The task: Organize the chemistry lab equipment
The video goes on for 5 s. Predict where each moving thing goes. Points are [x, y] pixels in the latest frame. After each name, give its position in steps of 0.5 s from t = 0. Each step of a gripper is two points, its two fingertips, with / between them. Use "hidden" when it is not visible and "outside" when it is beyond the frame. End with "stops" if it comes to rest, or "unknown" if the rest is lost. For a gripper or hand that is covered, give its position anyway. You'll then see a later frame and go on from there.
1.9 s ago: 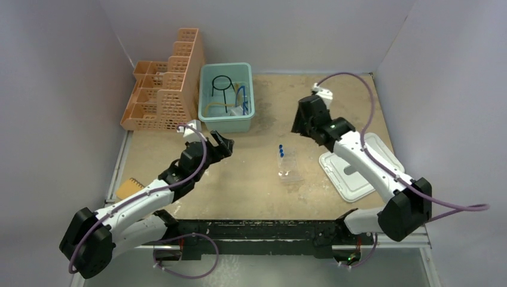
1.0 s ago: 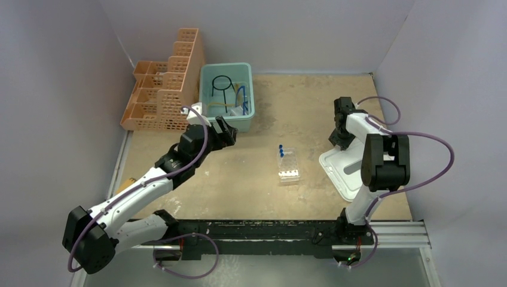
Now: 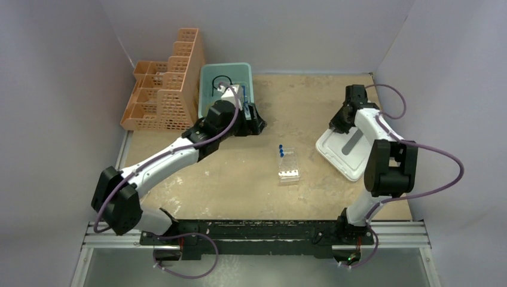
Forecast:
white plastic lid with grey handle: [353, 146] [341, 129] [332, 138] [332, 138] [332, 137] [333, 136] [332, 134] [329, 126] [322, 123] [306, 92] [278, 58]
robot's left gripper: [248, 124]/[266, 124] [289, 125]/[305, 124] [310, 136]/[322, 133] [296, 136]/[309, 135] [285, 131]/[297, 130] [284, 128]/[298, 127] [290, 129]/[304, 127] [301, 132]/[312, 129] [306, 129]/[309, 128] [289, 97]/[292, 96] [253, 61]/[254, 58]
robot's right gripper: [331, 128]/[333, 129] [328, 114]/[329, 116] [324, 115]/[324, 115] [322, 122]/[325, 124] [311, 123]/[315, 125] [314, 123]/[315, 124] [314, 117]/[314, 117] [312, 107]/[312, 107] [309, 101]/[311, 103] [317, 76]/[330, 84] [304, 73]/[310, 84]

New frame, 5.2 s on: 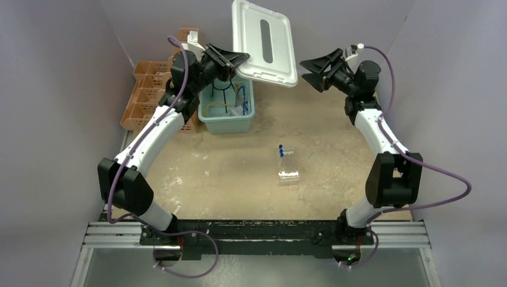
white plastic lid with grey handle: [265, 43] [262, 51] [259, 64] [236, 80] [232, 79] [226, 82] [225, 83] stops
robot's left gripper: [247, 57]/[248, 55] [243, 57]/[243, 54] [211, 92]/[221, 79] [184, 105]/[198, 93] [182, 115]/[198, 101] [181, 119]/[197, 105] [182, 120]/[198, 106] [179, 120]/[195, 106] [183, 118]/[198, 104] [186, 122]/[201, 109] [188, 125]/[203, 112]
robot's right gripper: [301, 63]/[303, 75] [289, 61]/[289, 63] [285, 70]/[285, 72] [259, 83]/[259, 86] [251, 84]/[251, 86] [243, 87]/[243, 89] [240, 91]/[244, 100] [242, 95]/[252, 103] [249, 99]/[262, 103] [245, 105]/[259, 107] [247, 105]/[256, 106]

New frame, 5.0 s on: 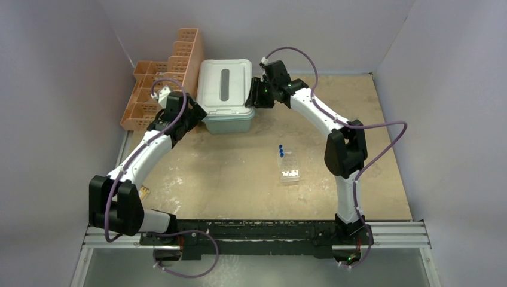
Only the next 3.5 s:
robot's left gripper: [188, 125]/[203, 112] [189, 126]/[203, 115] [185, 125]/[199, 113] [188, 127]/[201, 115] [187, 125]/[199, 113] [190, 125]/[204, 114] [173, 121]/[192, 110] [154, 132]/[175, 120]
robot's right gripper: [247, 105]/[256, 107] [247, 108]/[255, 109] [248, 111]/[254, 110] [246, 109]/[255, 109] [245, 107]/[258, 107] [251, 103]/[263, 103] [276, 106]/[293, 106] [331, 136]/[357, 144]

